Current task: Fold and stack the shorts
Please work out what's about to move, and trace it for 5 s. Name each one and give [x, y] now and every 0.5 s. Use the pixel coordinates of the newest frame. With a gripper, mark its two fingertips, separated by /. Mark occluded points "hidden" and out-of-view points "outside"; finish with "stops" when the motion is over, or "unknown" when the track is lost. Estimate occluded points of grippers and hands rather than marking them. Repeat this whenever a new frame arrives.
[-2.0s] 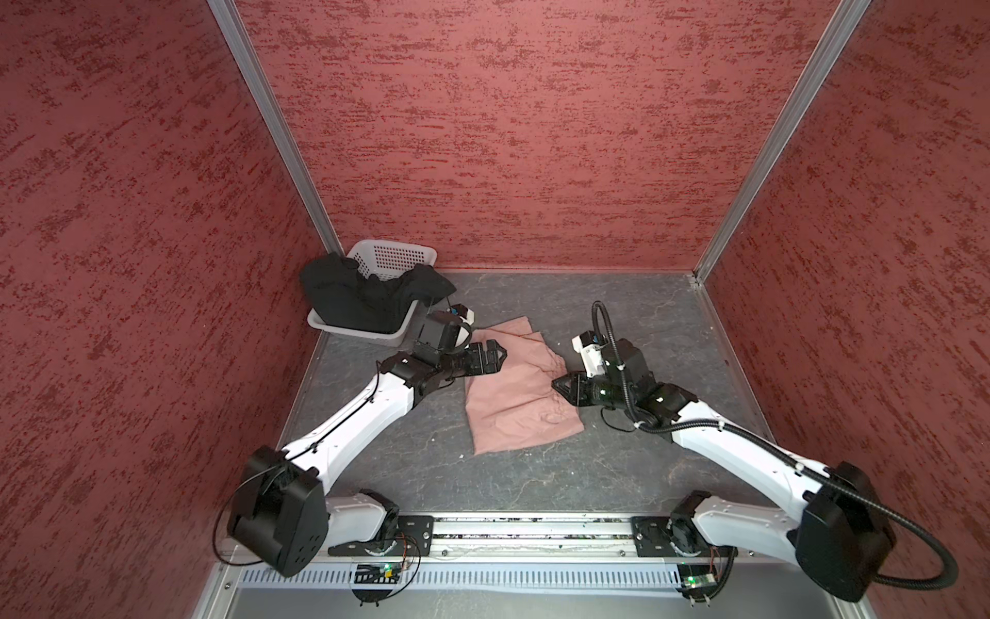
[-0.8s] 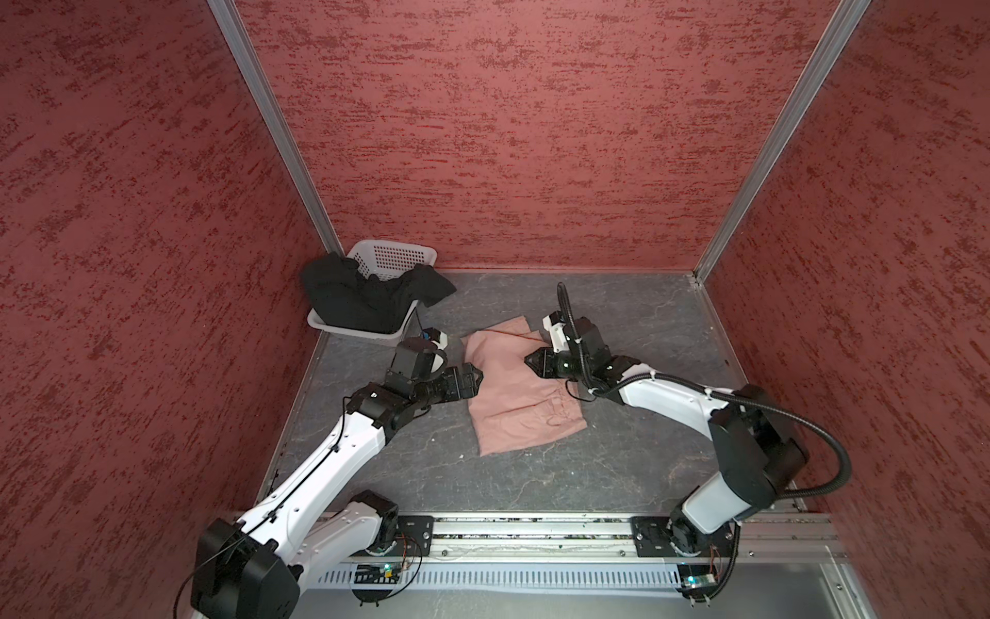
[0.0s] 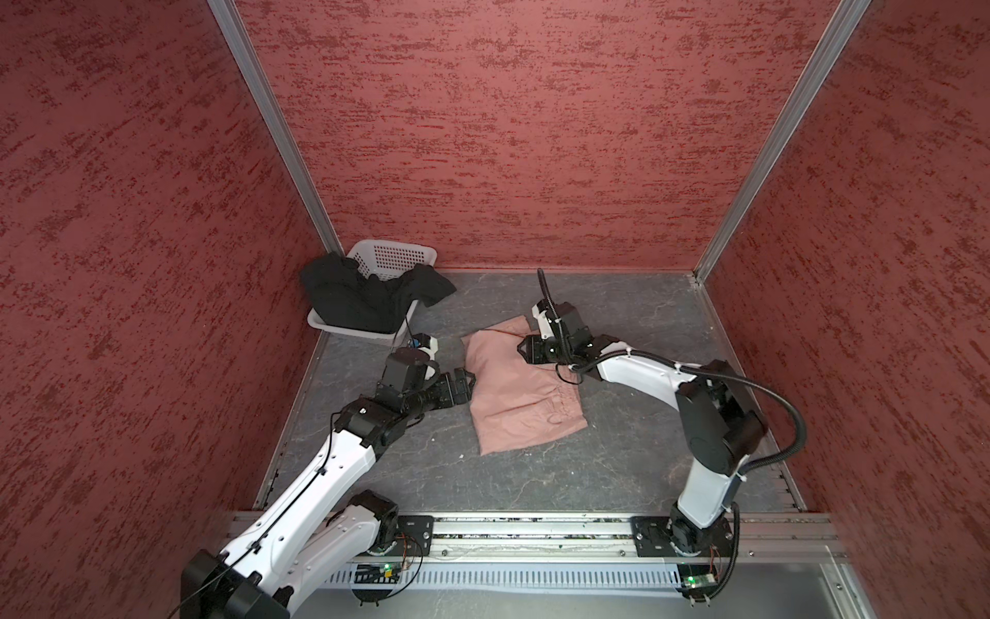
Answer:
pink shorts: [520, 388] [520, 388] [520, 388] [521, 387] [533, 380] [557, 371] [563, 364] [571, 357] [585, 350] [599, 342] [611, 336]
robot's left gripper: [438, 384]/[473, 378] [403, 380]/[441, 369] [387, 379]/[423, 359] [388, 381]/[423, 359] [398, 376]/[432, 356] [407, 371]/[443, 356] [408, 373]/[444, 360] [406, 376]/[443, 362] [403, 377]/[440, 363] [411, 370]/[447, 356] [415, 370]/[451, 357]
robot's right gripper: [517, 349]/[532, 349] [506, 391]/[520, 388] [496, 390]/[506, 386] [501, 404]/[508, 401] [521, 392]/[526, 391] [545, 376]/[555, 376] [554, 383]/[559, 384] [592, 359]/[593, 360] [629, 328]/[632, 331] [588, 317]/[590, 318] [594, 317]/[595, 317]

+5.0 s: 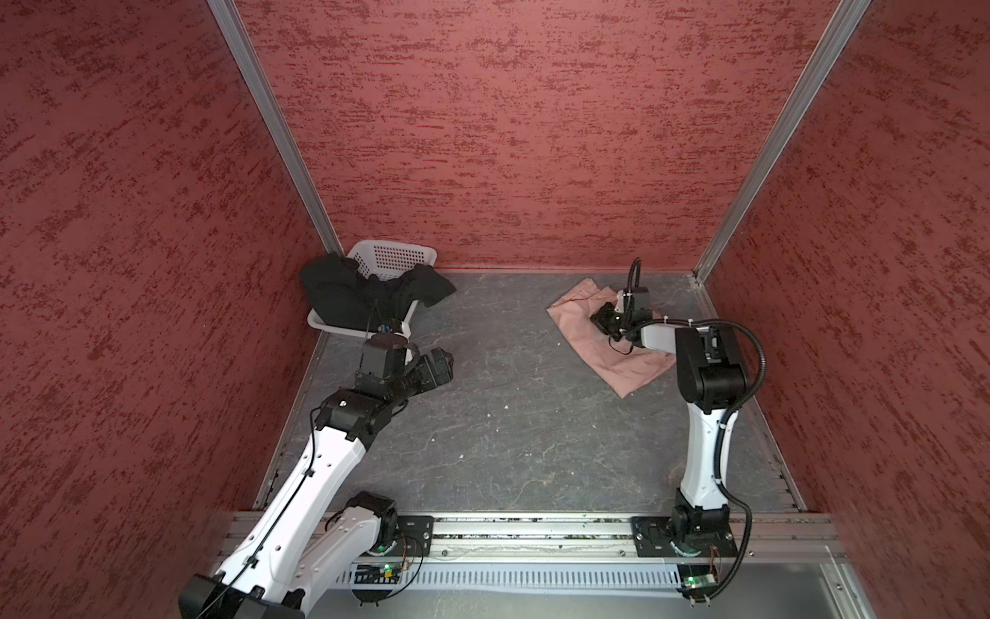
pink shorts: [611, 336] [633, 331] [633, 331] [633, 331] [648, 316] [657, 314] stops
robot's left gripper: [415, 370]/[451, 357] [410, 367]/[448, 354] [413, 369]/[450, 357] [417, 372]/[454, 360] [416, 371]/[453, 360] [407, 362]/[446, 351] [378, 325]/[420, 312] [364, 319]/[405, 307] [364, 301]/[400, 292] [357, 309]/[392, 302] [359, 318]/[393, 311]
robot's right gripper: [594, 317]/[595, 317] [640, 290]/[641, 292] [620, 319]/[624, 322] [620, 335]/[621, 336] [643, 314]/[643, 314] [650, 313]/[655, 316] [651, 343]/[653, 345] [644, 317]/[652, 323] [570, 343]/[581, 342] stops

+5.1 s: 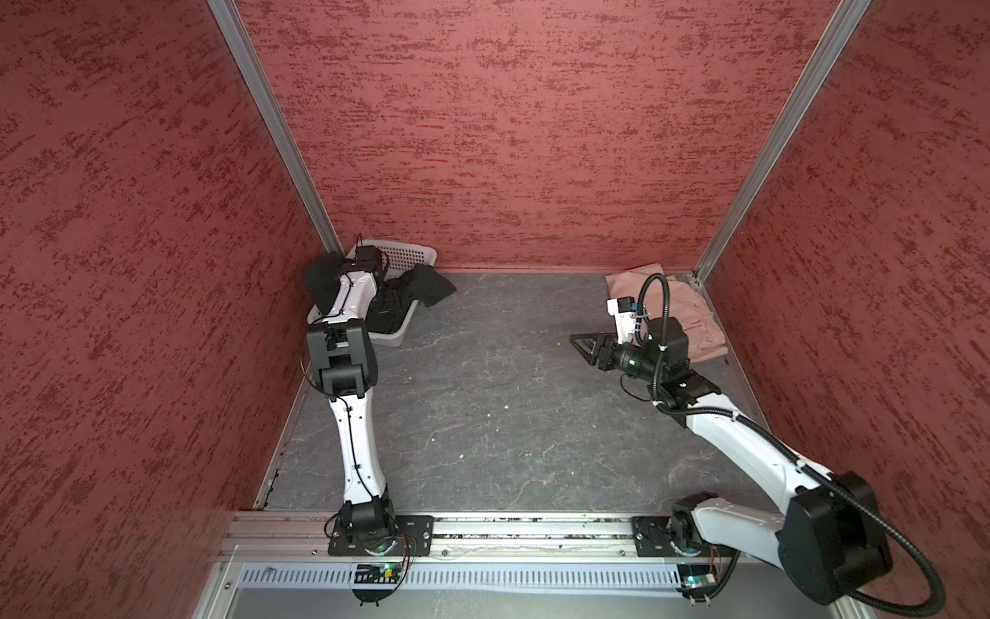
black shorts: [370, 294] [379, 288] [388, 282] [495, 254] [489, 384] [485, 385] [481, 386] [482, 384] [485, 379] stops
robot's left gripper: [361, 317]/[390, 311] [374, 308]/[375, 308] [368, 237]/[370, 237] [461, 206]/[463, 206] [477, 327]/[479, 327] [454, 304]/[490, 303] [385, 366]/[424, 351] [387, 392]/[426, 377] [421, 388]/[457, 381] [436, 401]/[474, 393] [465, 391]/[503, 392]
robot's right gripper: [569, 338]/[581, 338] [573, 338]/[587, 338] [569, 342]/[582, 341] [566, 342]/[579, 342] [591, 339]/[610, 341] [543, 390]/[562, 385] [498, 450]/[516, 428] [523, 394]/[524, 393] [490, 334]/[491, 334] [455, 289]/[469, 282] [538, 346]/[559, 334]

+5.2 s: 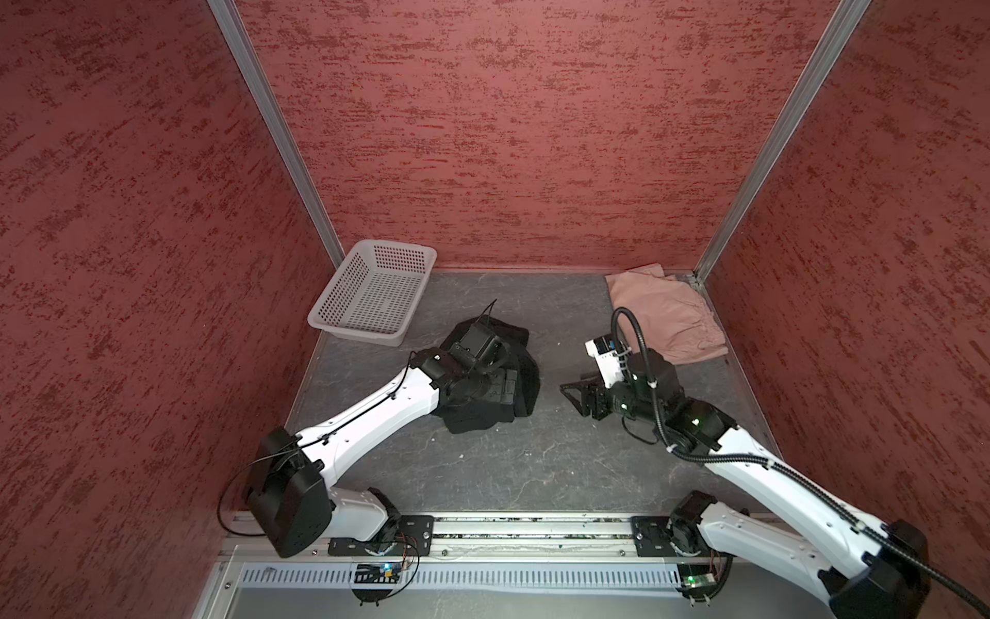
black shorts: [489, 373] [489, 373] [489, 373] [492, 339] [484, 332] [478, 337] [477, 342] [479, 344] stops
robot's left gripper: [475, 386]/[514, 390] [468, 421]/[509, 431] [437, 406]/[481, 409] [446, 415]/[488, 423] [463, 405]/[504, 422] [476, 409]/[515, 431] [484, 347]/[523, 358] [489, 315]/[519, 332] [503, 325]/[522, 337] [505, 329]/[506, 329] [476, 337]/[476, 337]
robot's right gripper: [561, 388]/[580, 379] [555, 421]/[575, 417] [515, 397]/[521, 394] [512, 294]/[513, 293] [477, 237]/[478, 236] [445, 321]/[463, 309] [569, 331]/[593, 324] [570, 380]/[591, 376] [570, 385]/[591, 383] [564, 390]/[585, 390] [542, 369]/[560, 367]

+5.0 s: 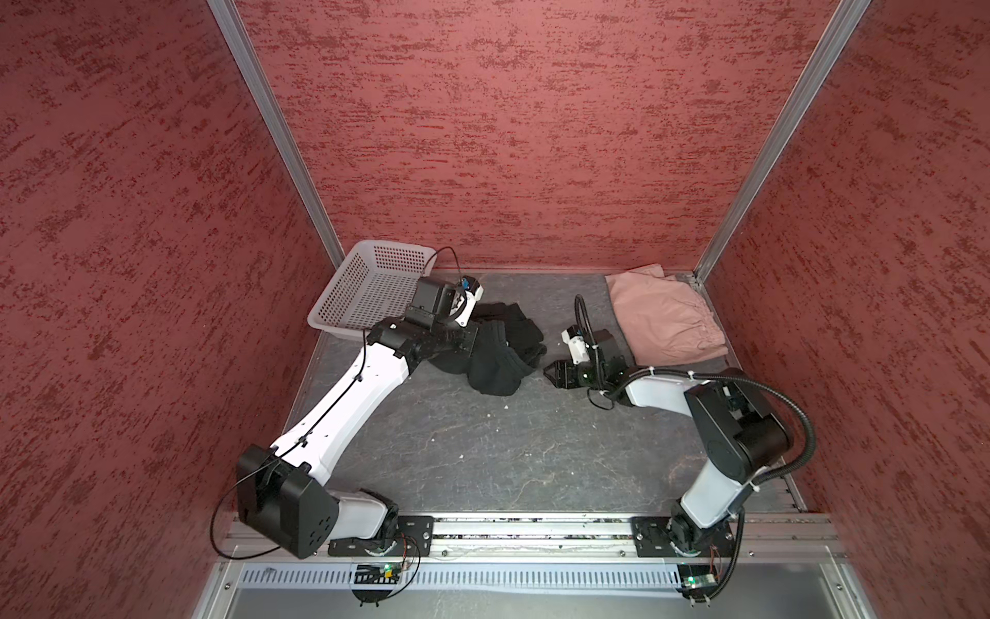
black shorts: [486, 344] [481, 350] [480, 362] [481, 366] [490, 375] [496, 380] [500, 382] [501, 383] [501, 384] [503, 384] [510, 383]
robot's left gripper: [477, 332]/[477, 332] [467, 368]/[467, 368] [463, 396]/[464, 396] [442, 396]/[480, 405] [433, 435]/[476, 429] [434, 464]/[465, 444] [456, 444]/[475, 430] [457, 461]/[484, 441] [455, 464]/[484, 444] [462, 448]/[478, 437] [467, 427]/[468, 426]
robot's right gripper: [544, 372]/[561, 370] [536, 357]/[557, 352] [530, 352]/[549, 353] [534, 354]/[535, 355] [552, 367]/[554, 368] [561, 373]/[563, 373] [562, 379]/[570, 380] [557, 392]/[571, 395] [565, 391]/[581, 394] [558, 390]/[567, 392] [570, 379]/[572, 379]

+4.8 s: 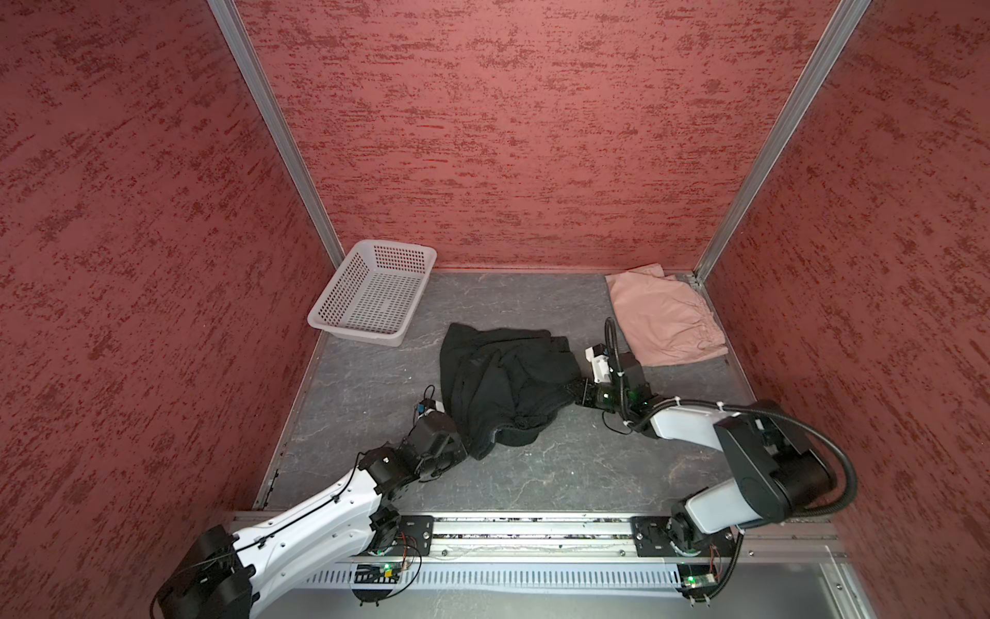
black shorts: [504, 384] [523, 381] [514, 383] [511, 374] [512, 316] [524, 301] [532, 351] [532, 376] [532, 377] [533, 391] [534, 401]
robot's left gripper: [469, 442]/[470, 442] [470, 398]/[472, 398] [441, 346]/[442, 345] [450, 371]/[452, 370] [478, 272]/[480, 272] [459, 260]/[460, 260] [449, 383]/[459, 379] [438, 395]/[471, 385] [477, 414]/[511, 412] [477, 429]/[511, 425] [452, 384]/[487, 377]
robot's right gripper: [565, 388]/[566, 388] [581, 358]/[583, 358] [599, 320]/[602, 321] [612, 349]/[615, 350] [597, 251]/[599, 251] [617, 250]/[619, 250] [622, 347]/[638, 349] [613, 346]/[631, 350] [570, 414]/[576, 413] [574, 438]/[579, 438] [540, 403]/[556, 400]

